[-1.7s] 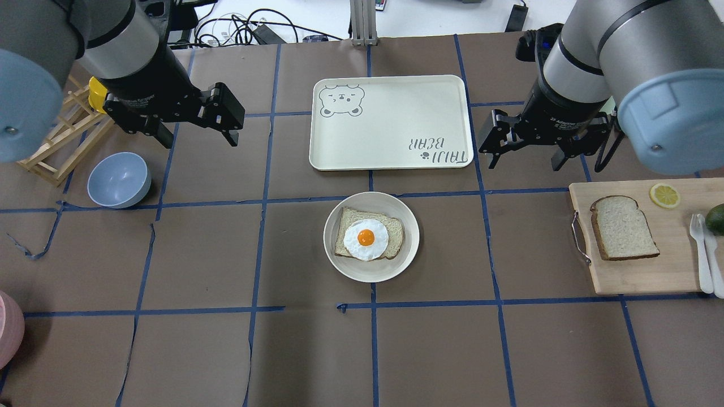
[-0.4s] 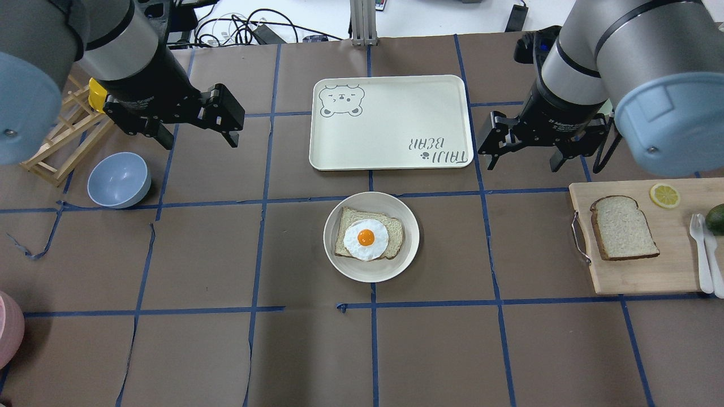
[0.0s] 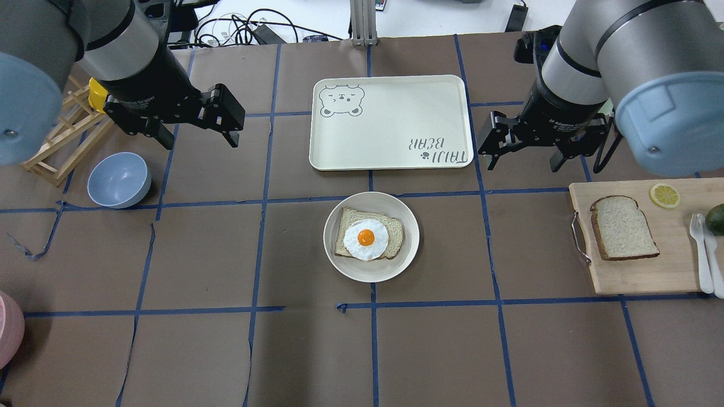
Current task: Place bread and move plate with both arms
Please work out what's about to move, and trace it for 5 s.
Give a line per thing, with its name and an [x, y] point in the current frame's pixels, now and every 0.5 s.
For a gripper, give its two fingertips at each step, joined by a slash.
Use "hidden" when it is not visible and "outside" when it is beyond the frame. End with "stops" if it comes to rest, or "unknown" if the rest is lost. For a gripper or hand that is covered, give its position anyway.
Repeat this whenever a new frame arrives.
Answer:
robot's right gripper: [491, 164]/[550, 166] [491, 166]/[550, 168] [492, 165]/[551, 168] [493, 165]/[551, 168] [495, 166]/[554, 169] [529, 167]/[587, 176] [571, 176]/[624, 188] [584, 188]/[617, 195] [581, 195]/[611, 202] [584, 199]/[608, 206] [585, 201]/[607, 207]

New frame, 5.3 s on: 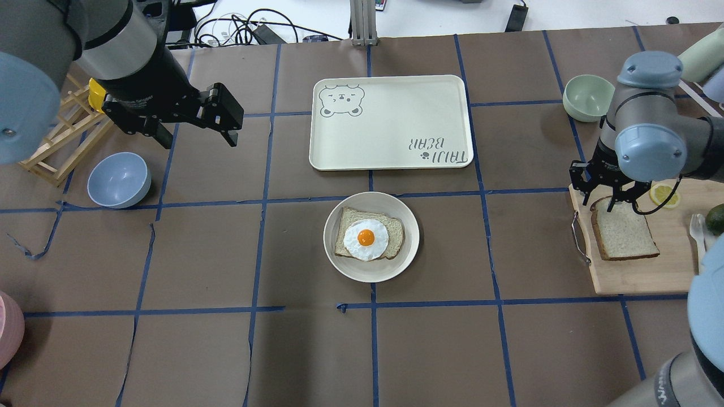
plain bread slice with dark crust: [623, 228] [625, 229] [628, 231] [629, 223] [629, 204] [554, 191] [446, 208] [378, 231] [372, 234] [367, 237] [366, 239]
robot's right gripper: [588, 201]/[610, 207] [592, 204]/[607, 208] [601, 207]/[602, 208] [608, 203]/[610, 203] [618, 175]/[620, 176] [554, 156]/[556, 156] [443, 173]/[444, 173] [376, 197]/[377, 198] [368, 208]/[368, 209] [365, 205]/[366, 206] [363, 197]/[368, 202]

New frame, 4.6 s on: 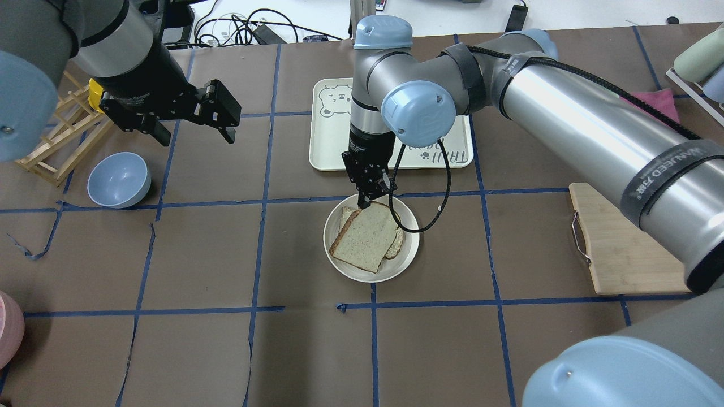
robot's left gripper: [171, 141]/[230, 138] [171, 141]/[230, 137] [170, 141]/[230, 137] [172, 147]/[231, 143] [193, 194]/[247, 190] [241, 231]/[285, 224] [271, 234]/[310, 226] [299, 234]/[335, 223] [306, 233]/[337, 225] [311, 235]/[333, 230] [322, 234]/[324, 234]
robot's right gripper: [365, 204]/[366, 206] [362, 192]/[370, 200] [367, 151]/[404, 175] [396, 117]/[445, 132] [415, 127]/[472, 130] [476, 118]/[535, 118] [506, 123]/[568, 125] [507, 132]/[570, 133] stops

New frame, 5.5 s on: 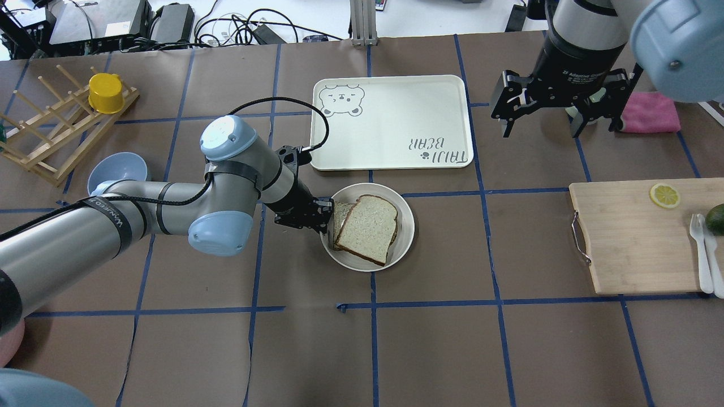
plain bread slice with dark crust: [366, 230] [371, 213] [368, 177] [369, 132] [376, 112] [383, 113] [385, 117] stops
round white plate: [368, 227] [371, 212] [368, 177] [368, 134] [374, 114] [381, 114] [382, 118] stops
bread slice with fried egg: [364, 225] [367, 211] [366, 177] [366, 134] [373, 116] [379, 116] [381, 120] stops
robot's left gripper: [323, 230]/[324, 229] [325, 219]/[327, 218] [323, 189]/[324, 189] [324, 143]/[325, 142] [332, 124]/[334, 123] [339, 124]/[341, 123] [341, 128]/[342, 127] [339, 130]/[345, 127] [322, 127]/[350, 115] [298, 127]/[334, 113] [260, 147]/[308, 135]

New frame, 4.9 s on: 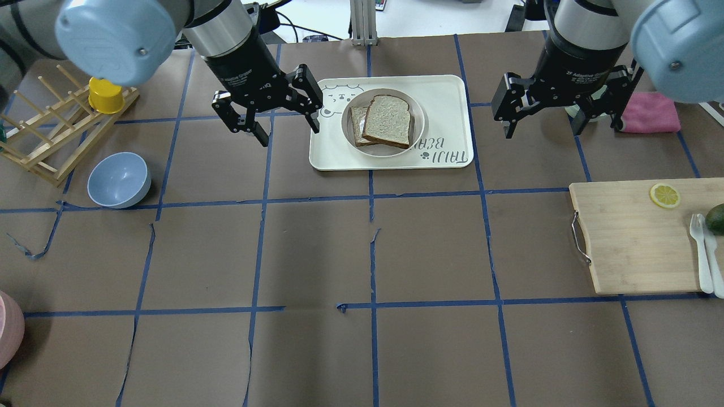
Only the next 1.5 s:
robot's left gripper: [270, 143]/[315, 130] [230, 154]/[283, 144] [192, 122]/[250, 121] [187, 115]/[245, 113]

